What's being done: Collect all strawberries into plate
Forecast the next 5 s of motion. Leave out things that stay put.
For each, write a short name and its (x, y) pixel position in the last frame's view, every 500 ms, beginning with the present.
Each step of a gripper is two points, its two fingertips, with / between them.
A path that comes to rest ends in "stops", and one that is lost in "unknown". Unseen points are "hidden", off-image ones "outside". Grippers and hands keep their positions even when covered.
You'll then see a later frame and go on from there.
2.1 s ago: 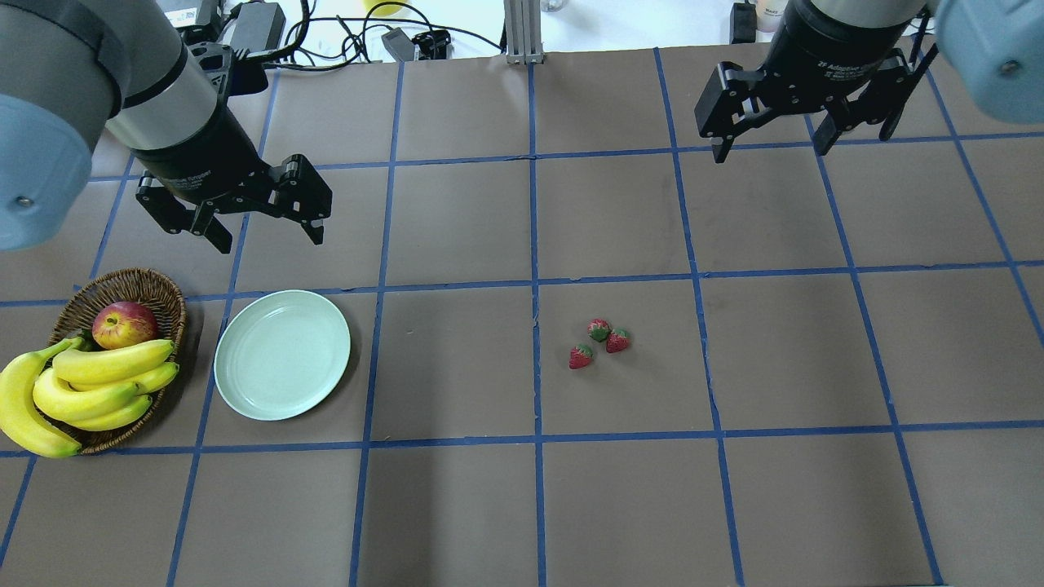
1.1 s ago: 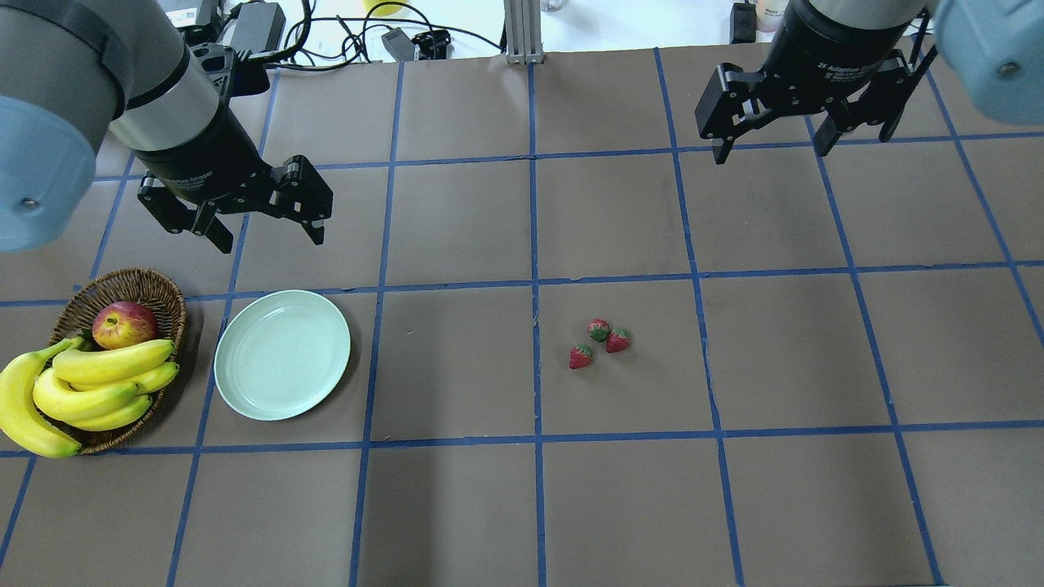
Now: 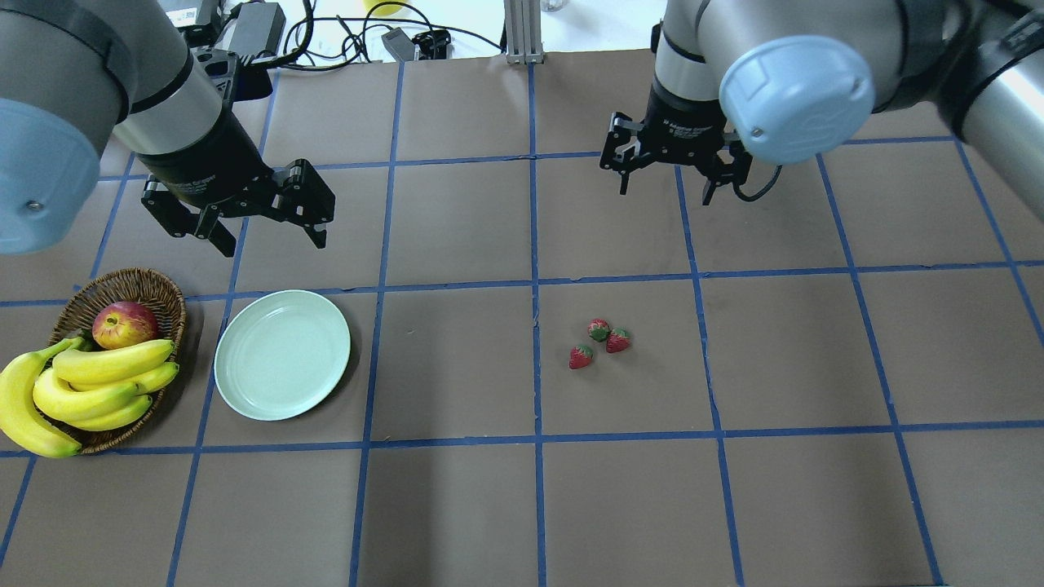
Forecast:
red strawberry: (581, 355) (581, 355) (581, 355) (581, 355) (581, 355) (581, 355) (548, 348) (479, 342) (456, 340) (442, 345) (429, 350)
robot's right gripper: (627, 189)/(702, 200) (586, 240)/(648, 264) (561, 298)/(613, 328) (564, 332)/(610, 368) (565, 340)/(609, 375) (572, 352)/(588, 365) (539, 342)/(555, 356) (461, 333)/(478, 346) (451, 336)/(469, 349) (451, 324)/(499, 356) (520, 292)/(575, 319)

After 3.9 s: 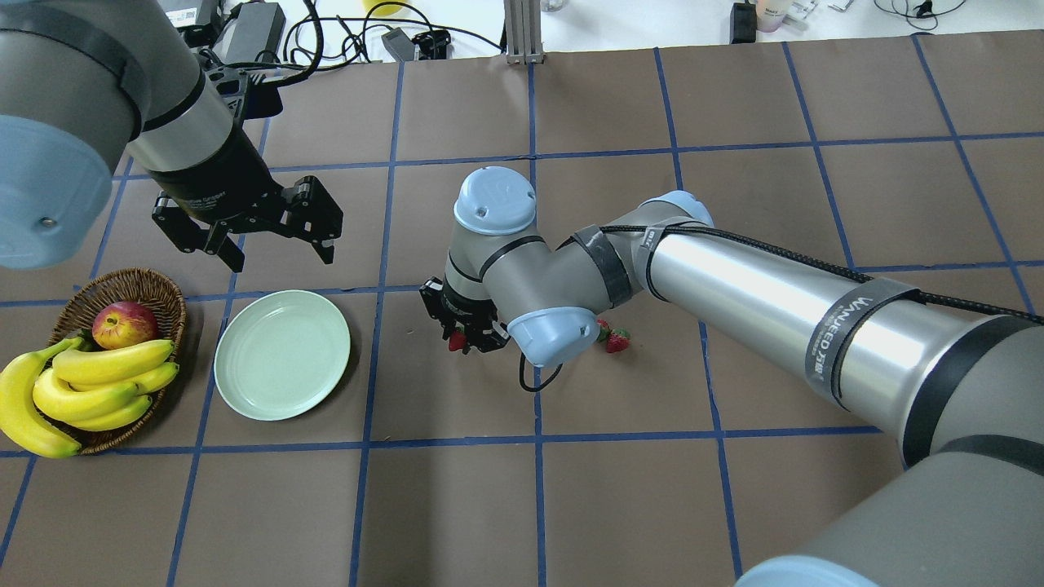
red strawberry: (458, 339) (445, 344) (431, 350) stops
red strawberry with green top: (599, 329) (599, 329) (599, 329) (599, 329) hidden hidden hidden hidden (551, 310) (508, 319) (480, 325)
robot's right gripper: (451, 335)/(468, 347) (445, 326)/(490, 358) (509, 299)/(562, 327) (535, 298)/(597, 298) (556, 325)/(608, 298) (577, 334)/(619, 300) (586, 336)/(616, 311) (589, 325)/(605, 313) (539, 309)/(559, 305) (493, 318)/(513, 320) (470, 321)/(491, 326)

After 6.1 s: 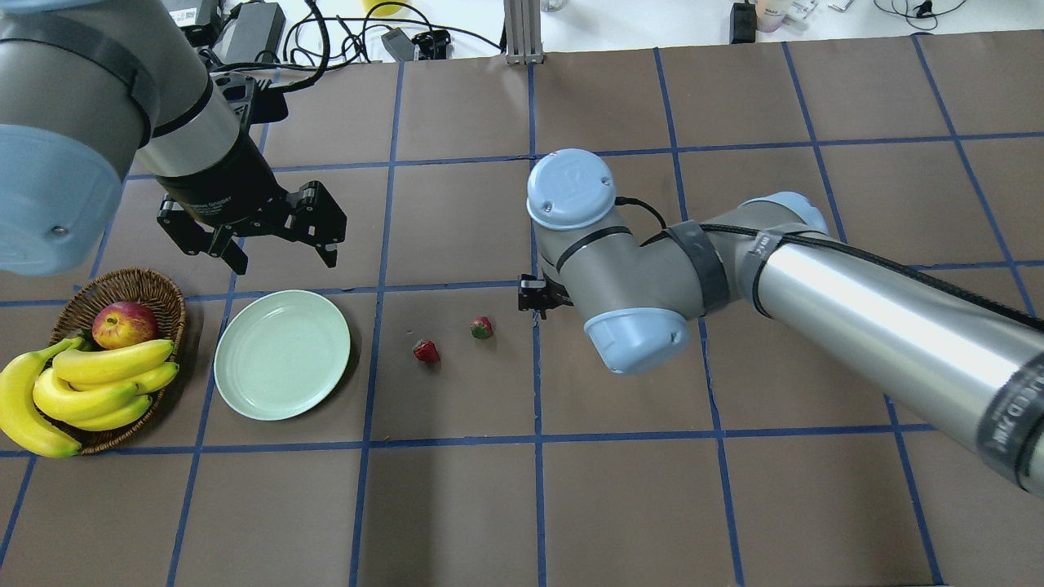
red strawberry: hidden hidden (617, 341) (614, 337) (579, 336) (508, 349) (485, 361) (463, 373) (451, 380) stops
robot's left gripper: (249, 268)/(331, 261) (249, 269)/(331, 261) (247, 268)/(329, 261) (247, 268)/(329, 261) (247, 268)/(329, 261) (245, 267)/(328, 260) (245, 267)/(328, 260) (246, 267)/(328, 259) (247, 265)/(328, 257) (252, 269)/(333, 260) (287, 305)/(362, 285)
robot's right gripper: (549, 312)/(611, 311) (606, 337)/(666, 341) (593, 340)/(647, 348) (604, 343)/(632, 348) (572, 329)/(594, 334) (484, 362)/(507, 368) (445, 381)/(467, 388) (439, 383)/(467, 391) (441, 354)/(504, 363) (543, 279)/(614, 277) (637, 190)/(722, 185)

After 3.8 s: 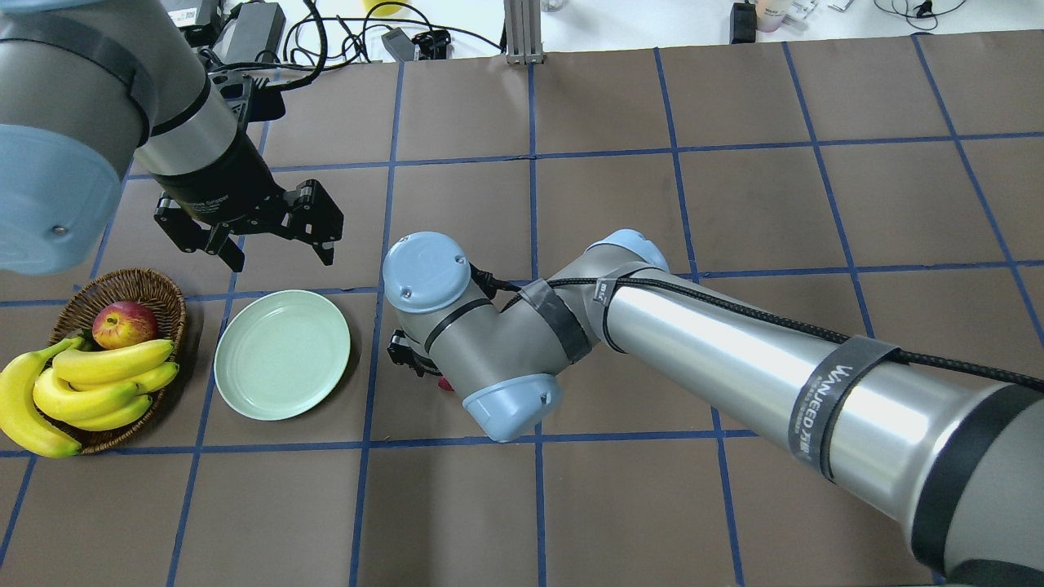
red strawberry: hidden hidden hidden (426, 352) (426, 352) (426, 352) (428, 350) (422, 339) (392, 312) (322, 299) (260, 316)
robot's left gripper: (246, 266)/(328, 258) (248, 265)/(330, 257) (269, 287)/(347, 274) (305, 322)/(374, 293) (343, 341)/(399, 304) (382, 350)/(429, 310) (401, 352)/(443, 314) (422, 350)/(441, 333) (401, 318)/(418, 308) (310, 287)/(331, 285) (243, 313)/(264, 313)
robot's right gripper: (430, 371)/(478, 383) (495, 308)/(563, 310) (596, 238)/(673, 234) (668, 155)/(763, 149) (675, 136)/(770, 133) (698, 144)/(792, 144) (725, 134)/(820, 136) (722, 136)/(816, 135) (715, 141)/(808, 132) stops

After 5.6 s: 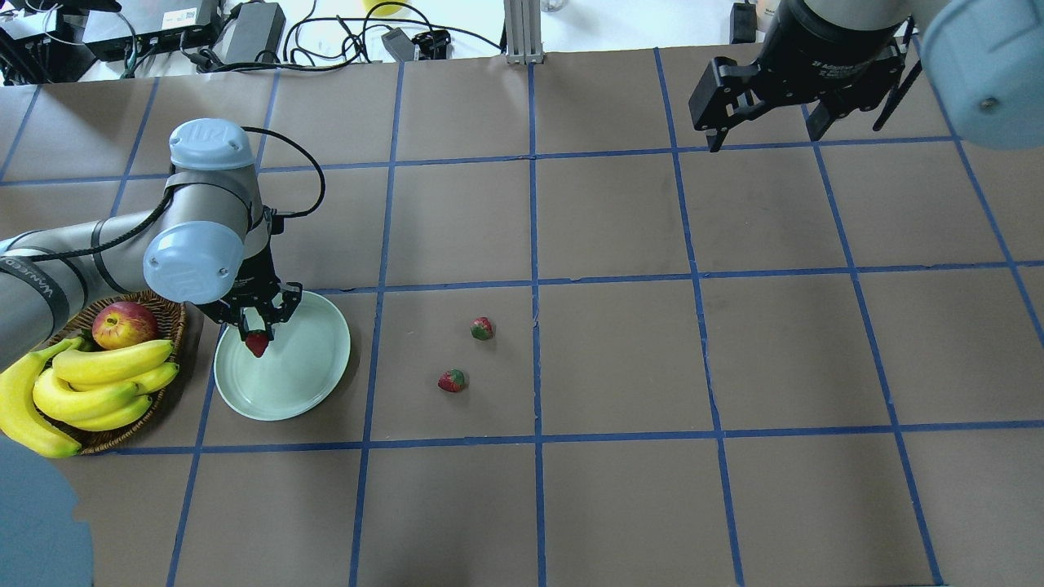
red strawberry: (256, 342) (281, 347) hidden hidden hidden hidden (274, 349) stops
red strawberry: (452, 380) (452, 380) (452, 380) (452, 380) (452, 380) (439, 368) (423, 352) (386, 334) (341, 319) (329, 327) (321, 328)
robot's left gripper: (248, 337)/(269, 336) (233, 315)/(294, 312) (312, 292)/(375, 282) (366, 341)/(427, 319) (410, 389)/(463, 356) (427, 402)/(471, 370) (431, 386)/(450, 373) (387, 333)/(408, 322) (328, 330)/(350, 323) (276, 348)/(306, 339) (280, 333)/(340, 311)

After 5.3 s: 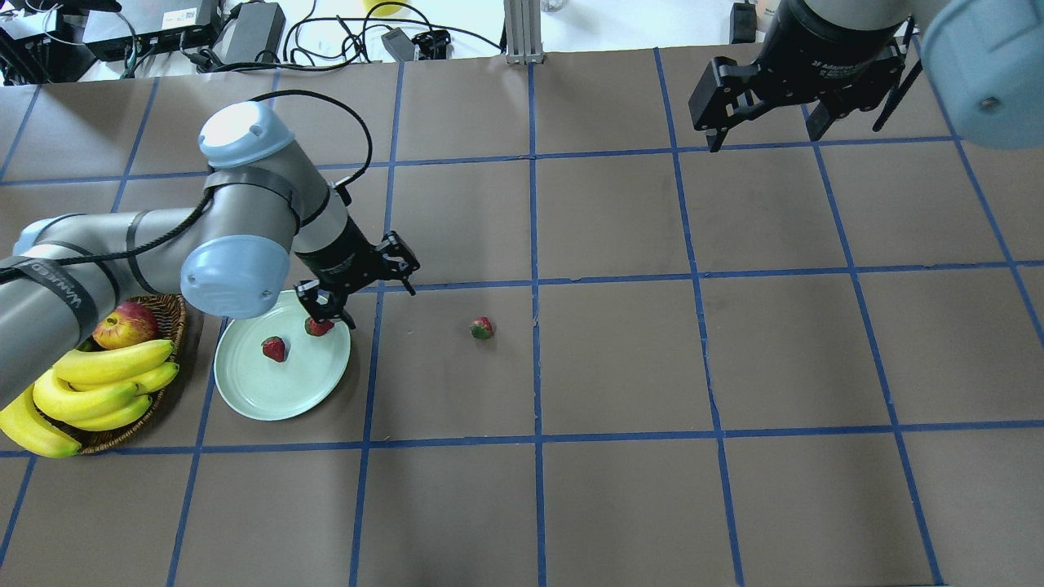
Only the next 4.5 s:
red strawberry with green top: (481, 328) (480, 328) (478, 329) (450, 305) (397, 286) (323, 295) (282, 325) (296, 339) stops
robot's left gripper: (353, 324)/(408, 293) (425, 330)/(476, 298) (458, 340)/(491, 321) (468, 322)/(485, 313) (383, 286)/(403, 281) (313, 302)/(334, 298) (275, 332)/(296, 329) (250, 324)/(305, 315) (205, 246)/(277, 240) (185, 196)/(273, 193)

